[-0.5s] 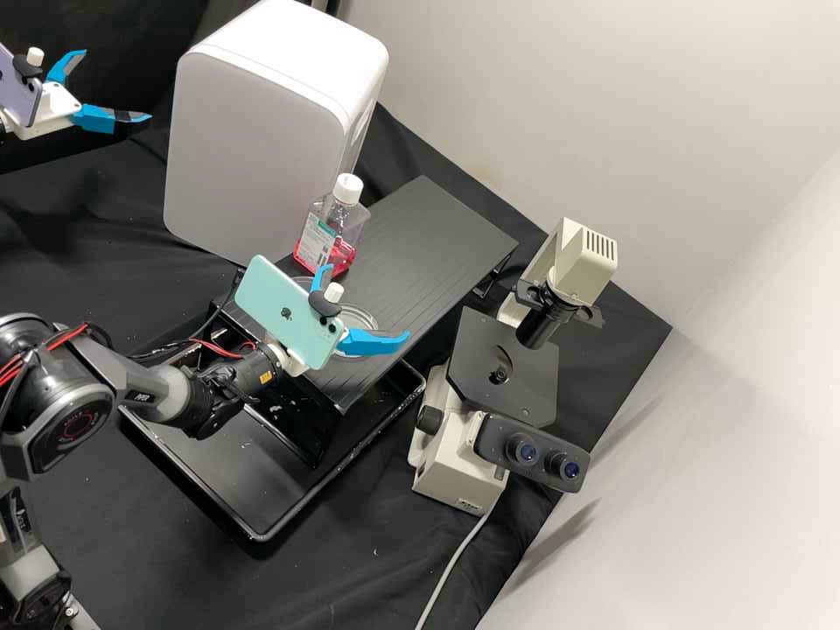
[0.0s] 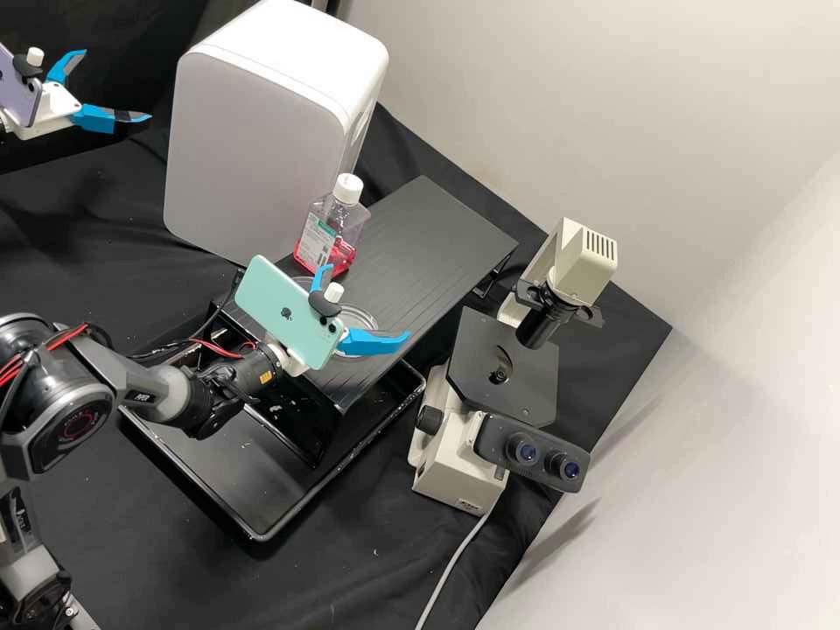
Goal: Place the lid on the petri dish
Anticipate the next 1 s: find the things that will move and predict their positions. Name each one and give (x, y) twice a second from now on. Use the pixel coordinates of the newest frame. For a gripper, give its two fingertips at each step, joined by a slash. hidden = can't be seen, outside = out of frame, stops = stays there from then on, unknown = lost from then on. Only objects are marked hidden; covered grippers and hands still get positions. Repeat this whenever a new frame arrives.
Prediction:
robot's left gripper: (140, 122)/(76, 64) (157, 161)/(111, 100) (149, 240)/(134, 169)

